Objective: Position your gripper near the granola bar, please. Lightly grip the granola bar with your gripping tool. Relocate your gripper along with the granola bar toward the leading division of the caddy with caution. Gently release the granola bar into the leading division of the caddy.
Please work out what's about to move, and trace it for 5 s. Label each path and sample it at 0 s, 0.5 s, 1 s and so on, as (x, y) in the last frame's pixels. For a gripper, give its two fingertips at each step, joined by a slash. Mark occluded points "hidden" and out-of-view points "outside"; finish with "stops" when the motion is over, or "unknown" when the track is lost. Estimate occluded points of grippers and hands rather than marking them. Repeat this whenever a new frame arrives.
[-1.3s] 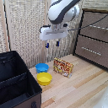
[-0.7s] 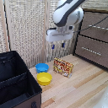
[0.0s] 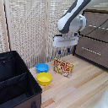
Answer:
yellow granola bar box: (63, 68) (63, 68) (63, 68) (63, 68) (63, 68) (64, 61) (65, 48) (63, 34) (60, 24) (57, 25) (50, 29)
gripper: (69, 52)/(61, 53) (69, 56)/(61, 58) (68, 60)/(60, 61) (66, 65)/(59, 67) (65, 64)/(60, 66) (65, 59)/(63, 59) (66, 46)/(63, 46) (63, 31)/(60, 32) (61, 22)/(58, 22) (60, 23)/(56, 23) (54, 25)/(50, 25)

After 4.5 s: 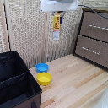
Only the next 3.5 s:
yellow granola bar box: (57, 25) (50, 29) (42, 32) (33, 38) (24, 47) (17, 59) (15, 71) (13, 82)
gripper: (60, 23)/(56, 23) (54, 25)/(50, 25) (46, 29)/(43, 29) (38, 34)/(35, 33) (30, 42)/(27, 42) (21, 52)/(18, 51) (14, 63)/(12, 62) (18, 74)/(16, 73)

